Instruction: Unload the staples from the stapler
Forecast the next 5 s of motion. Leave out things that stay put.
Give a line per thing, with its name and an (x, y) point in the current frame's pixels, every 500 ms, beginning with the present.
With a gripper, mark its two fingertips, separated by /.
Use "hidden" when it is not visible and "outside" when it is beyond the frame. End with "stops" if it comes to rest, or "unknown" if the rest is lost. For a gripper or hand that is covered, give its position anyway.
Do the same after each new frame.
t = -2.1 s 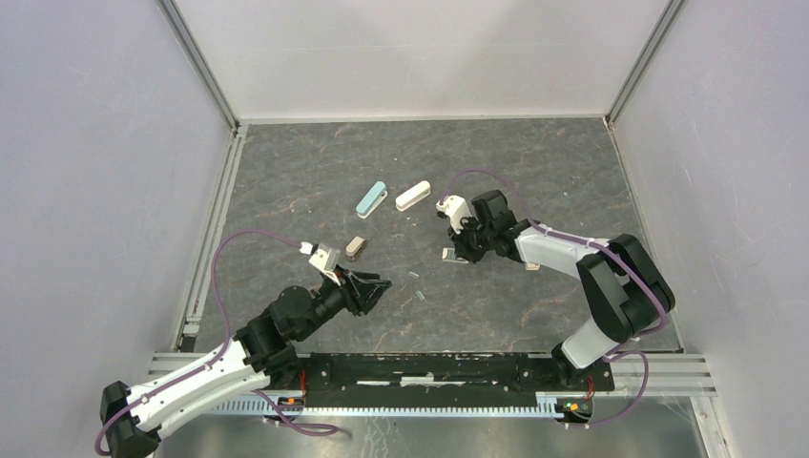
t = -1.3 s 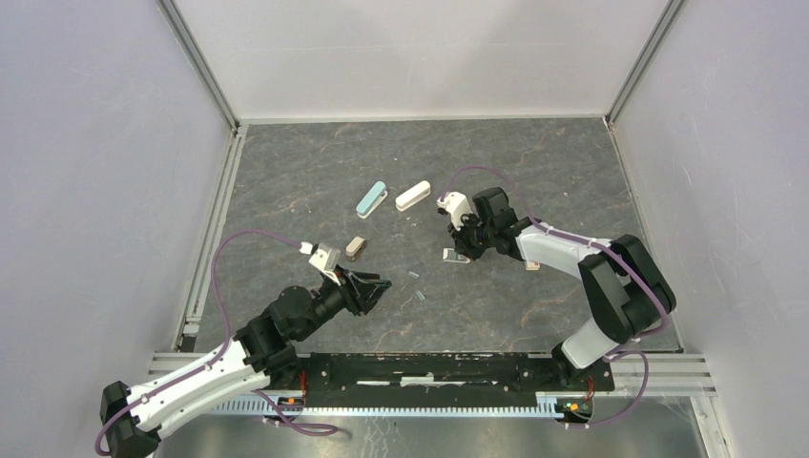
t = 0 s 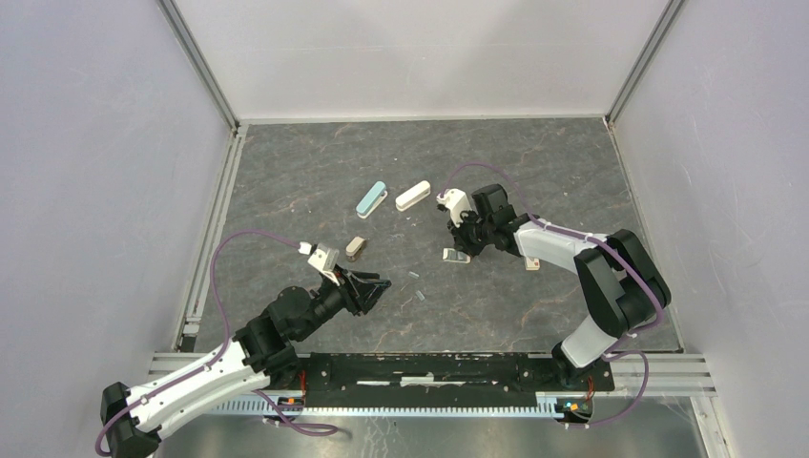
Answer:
robot's left gripper: (379, 275)/(389, 280) (379, 275)/(389, 280) (379, 275)/(389, 281) (379, 275)/(389, 281) (379, 275)/(389, 281) (390, 282)/(412, 294) (403, 258)/(426, 269) (402, 275)/(421, 280) stops
robot's right gripper: (456, 246)/(456, 246) (456, 248)/(456, 248) (457, 248)/(457, 248) (460, 248)/(460, 248) (459, 244)/(459, 243) (457, 251)/(465, 225) (465, 253)/(473, 224) stops

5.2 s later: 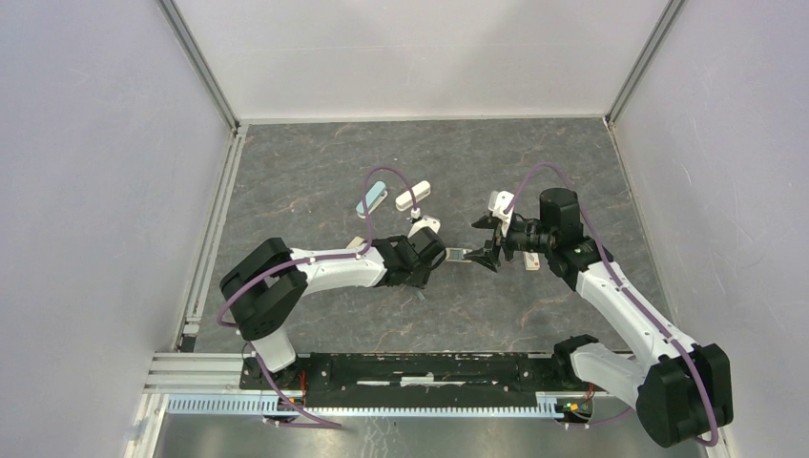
small silver staple strip: hidden hidden hidden hidden hidden hidden (432, 272) (441, 271) (445, 271) stops
robot's left gripper: (407, 272)/(421, 277) (405, 272)/(418, 277) (407, 273)/(417, 277) (410, 274)/(417, 277) (411, 271)/(417, 273) (413, 276)/(418, 275) (427, 271)/(430, 270) (437, 272)/(439, 270) (442, 273)/(444, 272) stops
robot's right gripper: (464, 254)/(472, 225) (465, 254)/(472, 226) (465, 254)/(472, 226) (465, 254)/(472, 226) (465, 256)/(472, 228) (463, 290)/(463, 258) (449, 289)/(451, 257) (444, 286)/(446, 257) (444, 279)/(446, 258) (444, 278)/(446, 263) (445, 277)/(446, 264)

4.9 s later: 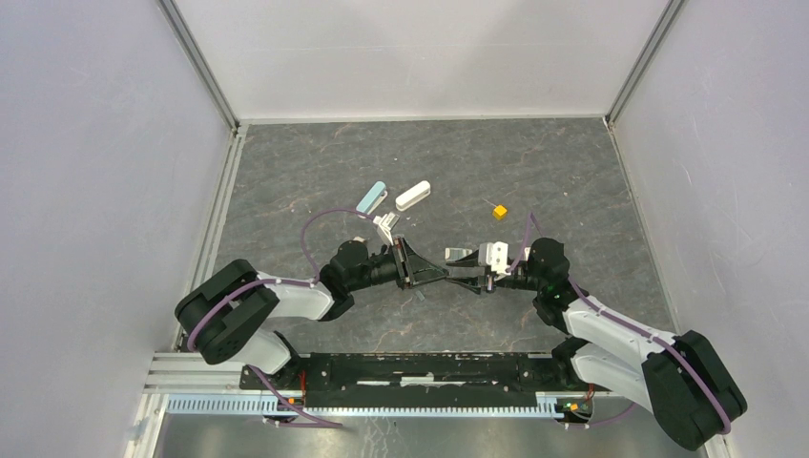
small silver staple strip: (450, 273) (450, 273) (449, 272) (447, 270) (443, 268) (447, 271) (454, 271) (466, 260) (469, 253) stops
robot's left gripper: (446, 274)/(448, 273) (447, 274)/(448, 272) (447, 275)/(449, 273) (447, 274)/(450, 272) (438, 272)/(443, 268) (379, 251)/(391, 262) (382, 272)/(401, 277) (410, 257)/(429, 258) (433, 238)/(446, 237) (453, 236)/(459, 235) (454, 241)/(458, 240)
robot's right gripper: (444, 278)/(446, 265) (444, 275)/(446, 263) (445, 275)/(446, 265) (445, 272)/(446, 267) (444, 269)/(445, 265) (446, 273)/(446, 269) (455, 268)/(456, 265) (466, 257)/(468, 255) (469, 252)/(471, 250) stops

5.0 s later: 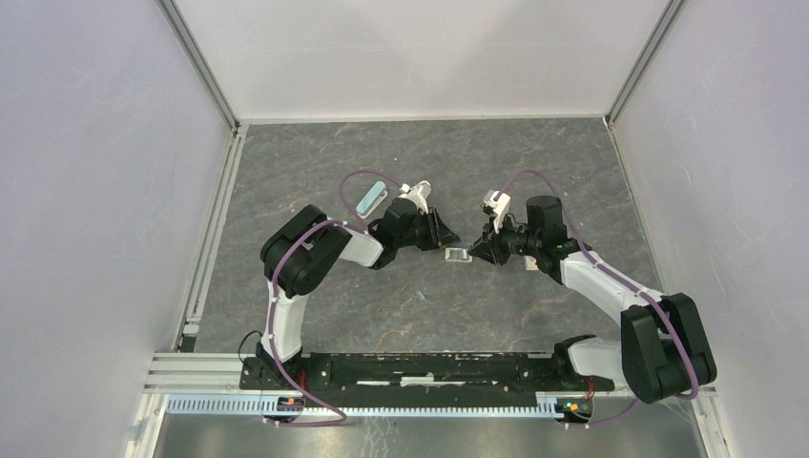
robot's left gripper: (454, 240)/(458, 239) (450, 248)/(454, 247) (446, 250)/(450, 249) (413, 232)/(419, 232) (369, 245)/(375, 245) (365, 253)/(372, 253) stops

